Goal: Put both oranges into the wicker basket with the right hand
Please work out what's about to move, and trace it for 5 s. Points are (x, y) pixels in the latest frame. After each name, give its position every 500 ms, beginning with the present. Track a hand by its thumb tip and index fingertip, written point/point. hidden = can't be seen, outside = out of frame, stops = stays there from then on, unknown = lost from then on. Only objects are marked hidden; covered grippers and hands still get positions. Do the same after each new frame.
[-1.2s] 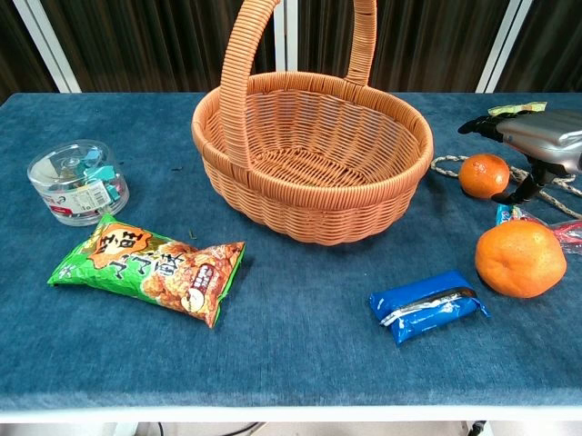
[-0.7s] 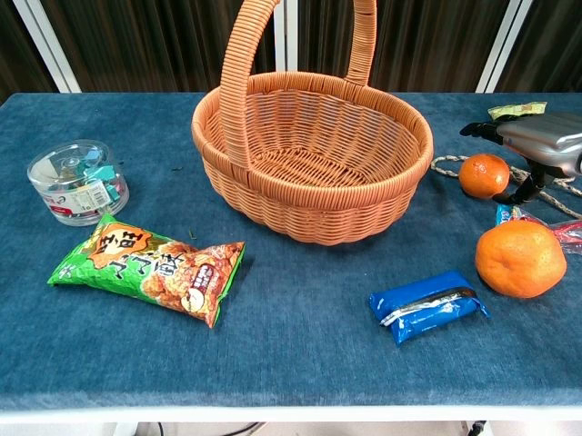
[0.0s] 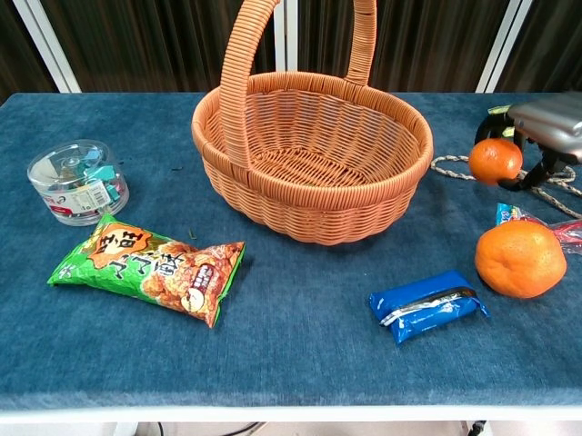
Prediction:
small orange: (496, 161) (438, 91) (334, 130) (286, 152) (280, 164) stops
large orange: (520, 259) (520, 259) (520, 259) (520, 259) (520, 259) (520, 259) (520, 259) (520, 259) (520, 257) (515, 210) (432, 123)
right robot hand: (499, 183)/(476, 144) (444, 119)/(416, 65) (341, 154)/(315, 105) (298, 169)/(273, 119) (318, 143)/(276, 58) outside outside (573, 296)/(498, 209) (541, 297)/(478, 223) (525, 247)/(472, 182) (436, 159)/(393, 96)

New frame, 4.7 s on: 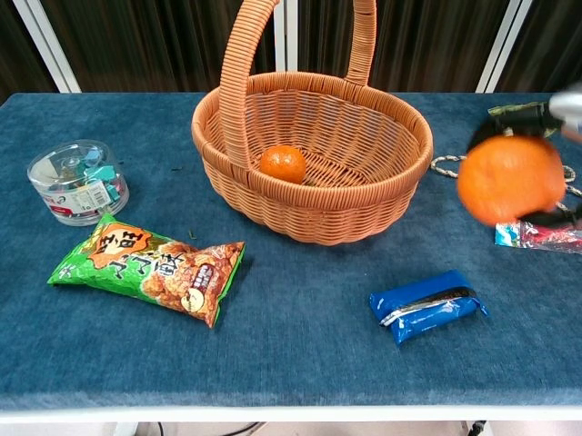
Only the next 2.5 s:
large orange: (511, 179) (380, 86) (317, 170) (315, 186) (322, 193) (322, 193)
right robot hand: (521, 218)/(467, 151) (380, 120)/(343, 59) (327, 200)/(293, 145) (332, 183)/(276, 109) (506, 109)/(546, 32) outside

